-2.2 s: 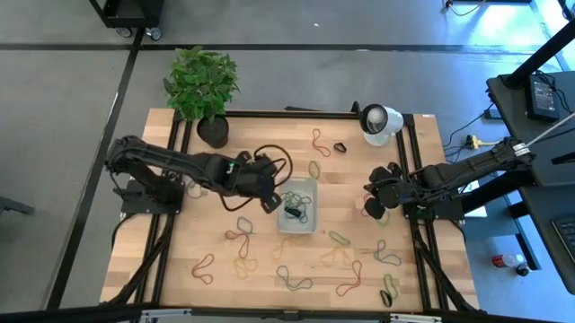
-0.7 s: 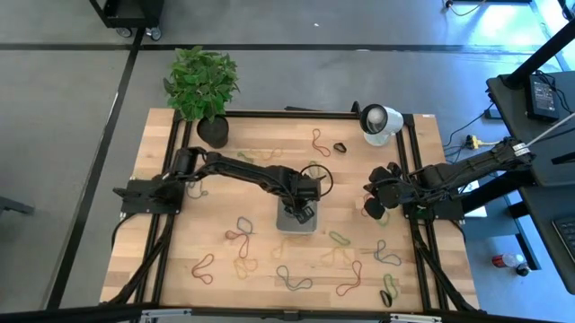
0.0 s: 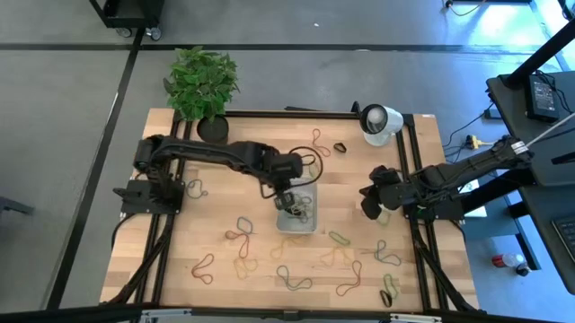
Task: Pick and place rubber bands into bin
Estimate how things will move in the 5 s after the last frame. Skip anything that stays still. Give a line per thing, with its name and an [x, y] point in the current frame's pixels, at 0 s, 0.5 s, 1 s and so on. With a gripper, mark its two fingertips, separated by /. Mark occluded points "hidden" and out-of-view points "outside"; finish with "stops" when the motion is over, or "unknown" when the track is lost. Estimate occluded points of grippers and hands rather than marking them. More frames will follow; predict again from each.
thick green rubber band: [340, 238] [340, 238] hidden hidden hidden hidden hidden hidden hidden hidden [296, 215]
robot's left gripper: [288, 186]/[288, 186] [255, 195]/[255, 195] [238, 191]/[238, 192] [237, 192]/[237, 192] [237, 192]/[237, 193] [238, 192]/[238, 192] [238, 192]/[238, 192] [238, 192]/[238, 192] [239, 189]/[239, 189] [242, 194]/[242, 194] [245, 209]/[245, 209]
robot's right gripper: [359, 192]/[360, 192] [356, 217]/[356, 217] [347, 239]/[351, 236] [343, 242]/[347, 240] [358, 237]/[358, 237] [336, 205]/[336, 205] [307, 209]/[307, 209] [299, 213]/[302, 210] [298, 216]/[302, 207] [322, 199]/[323, 195] [355, 211]/[356, 210]

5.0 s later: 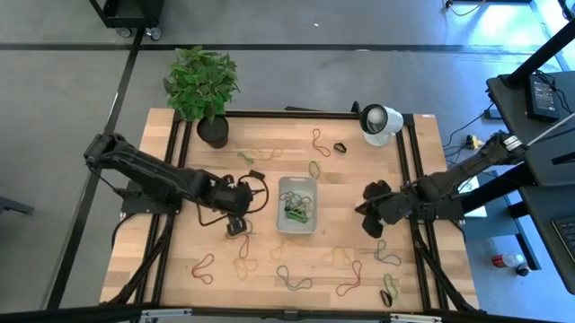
blue-gray rubber band: [244, 225] hidden hidden hidden hidden hidden hidden hidden [293, 201] stops
robot's left gripper: [245, 209]/[245, 209] [242, 214]/[244, 219] [238, 222]/[240, 224] [240, 215]/[240, 215] [280, 186]/[280, 186] [297, 192]/[297, 192] [295, 193]/[297, 199] [296, 189]/[298, 197] [273, 197]/[273, 197] [251, 198]/[251, 198] [242, 187]/[242, 187]
robot's right gripper: [355, 211]/[356, 210] [355, 215]/[355, 215] [355, 217]/[355, 217] [355, 217]/[355, 217] [355, 217]/[355, 216] [355, 217]/[355, 216] [355, 217]/[355, 216] [355, 217]/[355, 216] [352, 214]/[353, 214] [325, 174]/[325, 173] [311, 149]/[316, 146]

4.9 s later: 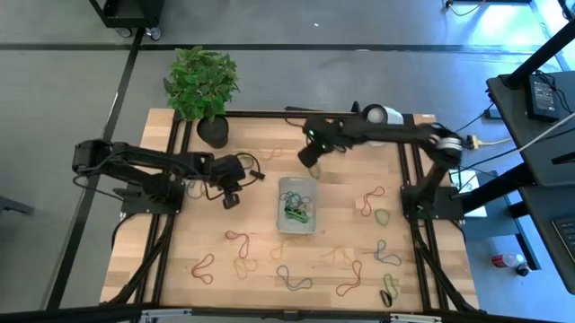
red rubber band: hidden hidden [321, 144] [324, 144] hidden hidden hidden hidden [304, 195] stops
robot's left gripper: [242, 189]/[242, 190] [242, 184]/[242, 184] [241, 183]/[241, 183] [241, 183]/[241, 183] [245, 181]/[245, 181] [245, 181]/[245, 181] [244, 181]/[244, 182] [229, 173]/[229, 180] [222, 179]/[224, 188] [196, 178]/[198, 186] [191, 181]/[192, 189]
robot's right gripper: [311, 150]/[314, 147] [318, 148]/[324, 145] [324, 153]/[325, 153] [325, 136]/[325, 136] [306, 157]/[306, 157] [297, 190]/[297, 189] [296, 198]/[300, 194] [306, 188]/[311, 181] [316, 190]/[321, 183] stops

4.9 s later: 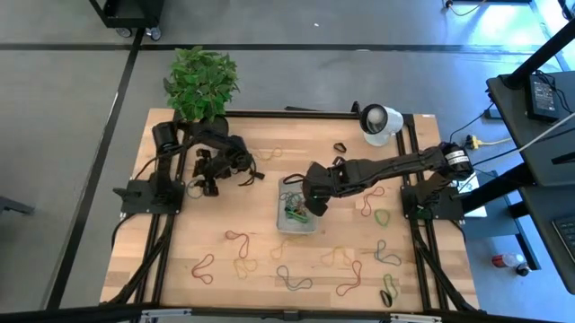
blue-gray rubber band: [196, 189] [198, 189] hidden hidden hidden hidden hidden hidden [296, 205] stops
robot's left gripper: [193, 178]/[194, 186] [191, 186]/[191, 188] [205, 183]/[205, 183] [240, 176]/[240, 176] [291, 181]/[291, 181] [301, 206]/[301, 206] [300, 204]/[303, 212] [299, 194]/[302, 201] [288, 196]/[289, 196] [260, 196]/[260, 196] [238, 196]/[238, 196]
robot's right gripper: [317, 189]/[322, 182] [317, 189]/[322, 182] [339, 189]/[343, 180] [350, 210]/[351, 205] [350, 213]/[351, 210] [349, 215]/[350, 212] [349, 216]/[350, 213] [349, 216]/[349, 213] [348, 213]/[349, 212] [355, 225]/[355, 225] [379, 279]/[383, 275]

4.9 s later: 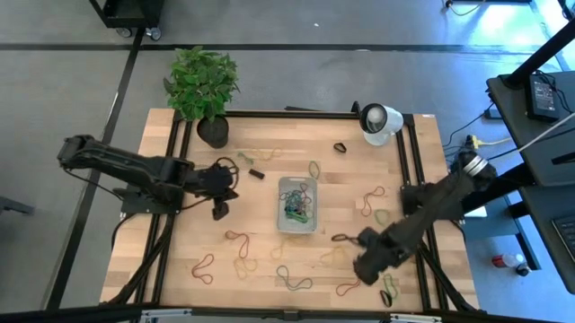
thick black rubber band: [385, 298] hidden hidden hidden hidden hidden hidden [295, 199] stops
robot's left gripper: [239, 196]/[239, 196] [236, 200]/[236, 200] [236, 201]/[236, 201] [236, 201]/[236, 201] [237, 201]/[237, 201] [237, 201]/[237, 201] [237, 197]/[237, 199] [241, 197]/[241, 203] [245, 202]/[245, 208] [236, 226]/[236, 232] [238, 235]/[238, 239]
robot's right gripper: [379, 267]/[381, 265] [385, 305]/[394, 298] [382, 306]/[383, 305] [375, 281]/[375, 280] [311, 211]/[311, 211] [297, 201]/[298, 200] [298, 204]/[303, 200] [323, 213]/[327, 207] [352, 236]/[353, 234] [361, 239]/[361, 238] [365, 245]/[365, 244]

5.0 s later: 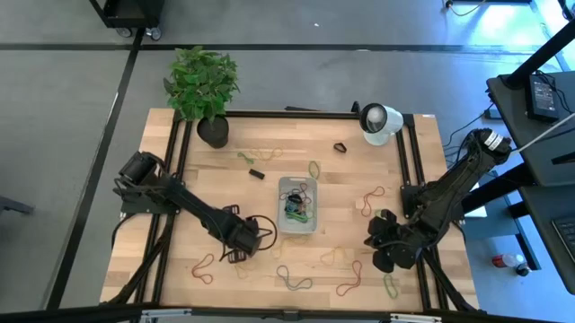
robot's left gripper: [238, 235]/[238, 239] [239, 232]/[239, 232] [268, 199]/[268, 199] [296, 191]/[296, 191] [301, 208]/[301, 208] [299, 206]/[301, 212] [291, 189]/[292, 195] [270, 186]/[270, 186] [245, 190]/[245, 190] [234, 190]/[234, 190] [229, 187]/[229, 187]
robot's right gripper: [365, 245]/[365, 244] [365, 244]/[365, 243] [364, 243]/[364, 242] [364, 244]/[364, 243] [363, 244]/[363, 243] [362, 245]/[362, 243] [361, 246]/[362, 245] [356, 243]/[356, 242] [350, 230]/[350, 230] [375, 246]/[375, 246] [376, 248]/[382, 246]

